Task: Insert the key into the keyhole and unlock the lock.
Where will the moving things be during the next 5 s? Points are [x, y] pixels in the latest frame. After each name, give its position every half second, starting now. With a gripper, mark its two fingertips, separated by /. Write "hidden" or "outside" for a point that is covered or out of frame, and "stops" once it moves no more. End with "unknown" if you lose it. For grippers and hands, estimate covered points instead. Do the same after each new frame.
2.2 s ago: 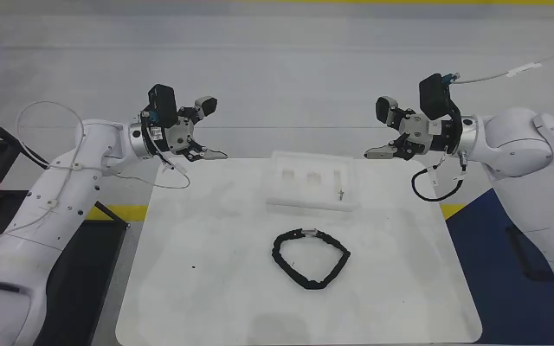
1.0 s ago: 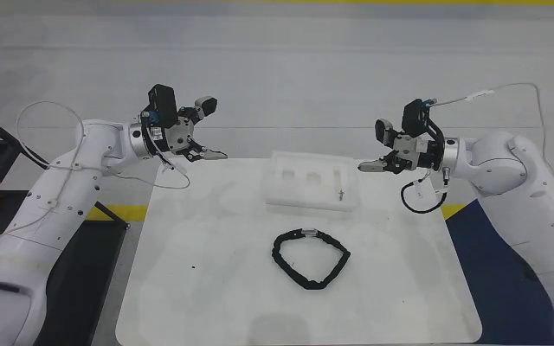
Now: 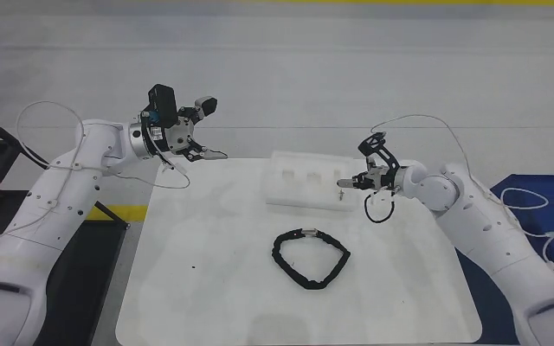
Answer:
robot's right gripper: [336, 185]/[363, 165] [324, 190]/[351, 182] [315, 194]/[344, 189] [315, 190]/[345, 188] [316, 191]/[347, 188] [317, 196]/[349, 190] [319, 196]/[346, 189] [329, 194]/[341, 191] [331, 197]/[340, 194] [337, 196]/[338, 196] [338, 190]/[339, 190]

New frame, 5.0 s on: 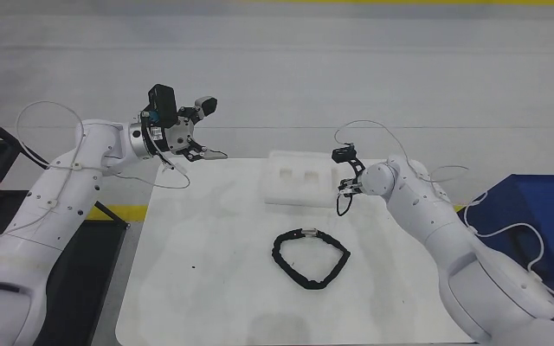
small silver key: [340, 192] [339, 195] [338, 198] [349, 197] [365, 186] [374, 179] stops
robot's left gripper: [215, 98]/[227, 158] [215, 98]/[227, 158] [215, 98]/[227, 158] [215, 98]/[227, 158] [215, 98]/[227, 158] [215, 98]/[227, 158] [220, 113]/[232, 169] [243, 159]/[247, 213] [270, 188]/[266, 241] [286, 200]/[279, 250] [296, 193]/[294, 239]
robot's right gripper: [338, 190]/[339, 190] [333, 185]/[334, 184] [336, 195]/[337, 195] [350, 196]/[350, 195] [370, 180]/[370, 180] [377, 176]/[377, 176] stops

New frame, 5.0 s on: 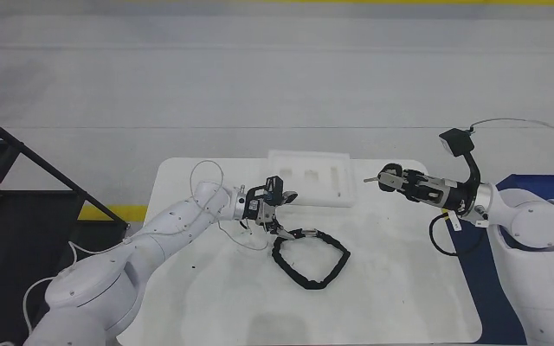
small silver key: [374, 179] [374, 179] [374, 179] [374, 179] [374, 179] [374, 179] [374, 179] [368, 186] [360, 202] [361, 210] [362, 210]
black sleeved chain lock: [311, 258] [311, 258] [311, 258] [311, 258] [311, 258] [311, 257] [313, 258] [317, 256] [322, 247] [325, 237] [328, 233]
robot's left gripper: [296, 193]/[294, 239] [294, 191]/[293, 237] [296, 197]/[295, 242] [307, 208]/[306, 252] [307, 210]/[303, 255] [308, 216]/[306, 246] [315, 228]/[315, 230] [330, 231]/[329, 232] [330, 219]/[330, 221] [331, 219]/[331, 221] [334, 210]/[334, 212]
robot's right gripper: [377, 176]/[377, 176] [377, 176]/[377, 176] [377, 176]/[377, 176] [377, 176]/[377, 176] [377, 176]/[377, 176] [377, 176]/[377, 176] [377, 176]/[377, 176] [377, 176]/[377, 176] [355, 205]/[355, 205] [365, 210]/[365, 210] [363, 207]/[363, 207]

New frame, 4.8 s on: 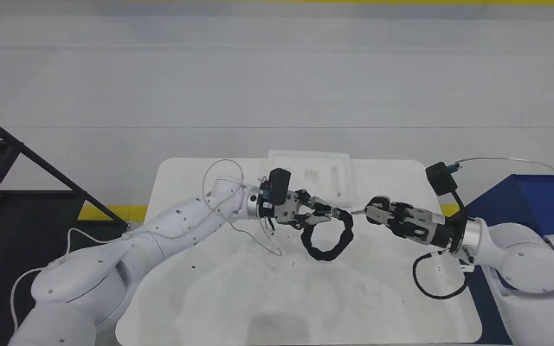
small silver key: [362, 211] [362, 209] [360, 212] [357, 217] [355, 216] stops
robot's right gripper: [363, 209]/[363, 209] [363, 207]/[363, 207] [360, 210]/[361, 209] [356, 217]/[356, 216] [353, 217]/[353, 216] [353, 214]/[354, 214] [353, 216]/[354, 216] [351, 215]/[351, 215] [347, 216]/[348, 215] [344, 237]/[370, 195] [352, 261]/[367, 202]

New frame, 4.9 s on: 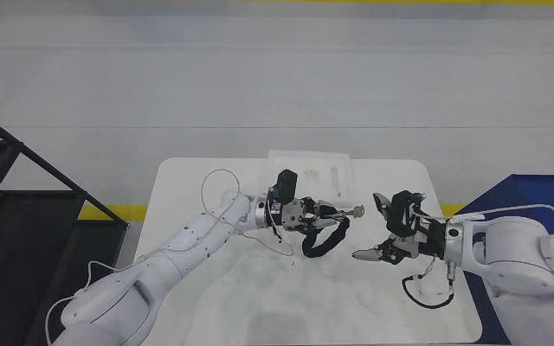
small silver key: [353, 213] [354, 215] [354, 206] [352, 206] [348, 207] [350, 208] [351, 217] [349, 220] [348, 222] stops
black sleeved chain lock: [325, 234] [326, 240] [326, 235] [326, 235] [324, 235] [323, 236] [324, 239] [323, 240] [323, 241] [325, 243] [326, 246]
robot's left gripper: [338, 214]/[338, 216] [338, 217]/[338, 219] [340, 211]/[340, 212] [341, 211]/[341, 212] [339, 211]/[339, 213] [338, 213]/[338, 214] [338, 219]/[338, 221] [337, 221]/[337, 223] [338, 223]/[338, 225] [340, 229]/[340, 231] [338, 230]/[338, 232]
robot's right gripper: [353, 260]/[369, 201] [351, 261]/[367, 203] [350, 269]/[361, 204] [346, 270]/[357, 205] [344, 273]/[351, 208] [347, 267]/[353, 201] [346, 251]/[348, 197] [346, 232]/[347, 208] [344, 224]/[344, 223] [343, 223]/[344, 222] [343, 220]/[344, 217]

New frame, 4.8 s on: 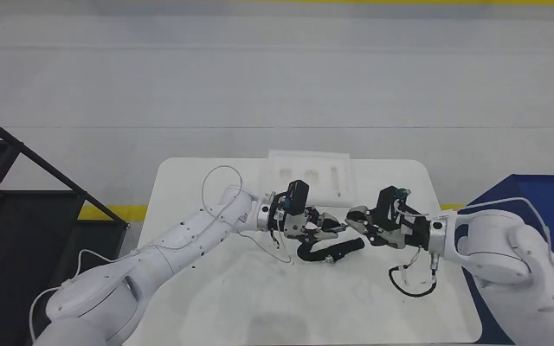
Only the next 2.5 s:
small silver key: [348, 224] [338, 223] [328, 221] [319, 220] stops
robot's left gripper: [340, 231]/[340, 232] [326, 217]/[326, 219] [313, 228]/[313, 229] [307, 205]/[315, 241] [291, 160]/[295, 206] [273, 119]/[278, 173]
robot's right gripper: [344, 219]/[345, 218] [344, 238]/[356, 198] [345, 252]/[359, 199] [340, 252]/[348, 199] [343, 209]/[350, 157] [354, 170]/[364, 120]

